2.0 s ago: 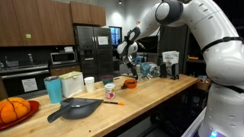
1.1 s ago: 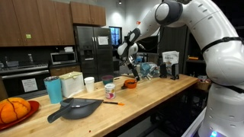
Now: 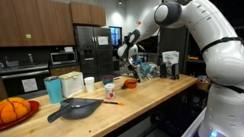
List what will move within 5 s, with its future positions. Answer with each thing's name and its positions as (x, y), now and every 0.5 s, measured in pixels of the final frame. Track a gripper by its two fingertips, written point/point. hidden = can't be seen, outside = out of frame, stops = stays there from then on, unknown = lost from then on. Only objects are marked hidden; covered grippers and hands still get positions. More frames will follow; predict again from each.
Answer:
black spoon: (133, 82) (132, 81) (132, 75) (132, 69) (135, 68) (138, 73) (140, 75) (140, 76) (139, 75) (138, 75) (137, 75)
gripper: (140, 82)/(140, 83) (139, 81)/(139, 81) (137, 71)/(137, 72) (139, 65)/(139, 65) (142, 62)/(142, 62) (143, 67)/(144, 68) (145, 69)/(146, 70) (145, 70)/(145, 71) (143, 68)/(143, 68) (142, 66)/(142, 67) (142, 70)/(142, 70)

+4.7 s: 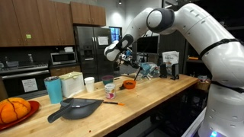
black spoon: (138, 74) (136, 76) (135, 77) (134, 78) (133, 78) (131, 80) (130, 80) (131, 80) (134, 80) (136, 81) (136, 81)
gripper: (142, 68)/(143, 68) (141, 70)/(141, 70) (140, 71)/(140, 72) (140, 73)/(140, 74) (138, 74)/(138, 74) (136, 76)/(136, 77) (135, 77)/(135, 77) (137, 75)/(137, 76) (139, 75)/(139, 76) (143, 77)/(143, 77) (144, 77)/(144, 77)

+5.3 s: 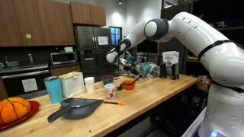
black spoon: (135, 81) (135, 81) (134, 81) (132, 82) (130, 82) (127, 83) (128, 83) (130, 82) (135, 83) (141, 75) (138, 71)
orange bowl: (128, 85) (128, 85) (128, 85) (128, 85) (127, 85) (124, 85) (124, 85) (124, 85) (125, 86) stops
gripper: (143, 76)/(143, 77) (141, 77)/(141, 77) (140, 79)/(140, 79) (138, 79)/(138, 79) (136, 80)/(136, 80) (133, 80)/(133, 81) (134, 79)/(134, 80) (136, 78)/(136, 79) (143, 79)/(143, 79) (150, 72)/(150, 72) (147, 66)/(147, 67)

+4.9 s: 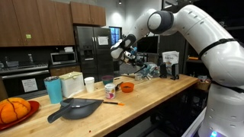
black spoon: (139, 70) (132, 72) (127, 73) (124, 71) (123, 71) (121, 72) (122, 73) (121, 74) (120, 73) stops
gripper: (149, 66)/(149, 67) (140, 70)/(139, 71) (134, 72)/(134, 73) (131, 70)/(131, 71) (131, 70)/(131, 71) (130, 70)/(130, 70) (131, 71)/(131, 72) (130, 72)/(130, 73) (129, 71)/(129, 71) (128, 70)/(128, 71) (126, 70)/(126, 70)

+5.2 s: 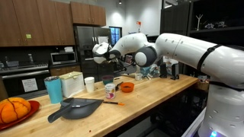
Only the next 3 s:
black spoon: (118, 72) (117, 70) (116, 73) (119, 77) (120, 79) (121, 80) (123, 81)
gripper: (127, 69)/(127, 70) (126, 67)/(126, 67) (125, 69)/(125, 70) (125, 70)/(125, 71) (125, 69)/(125, 72) (125, 70)/(125, 74) (123, 68)/(121, 70)

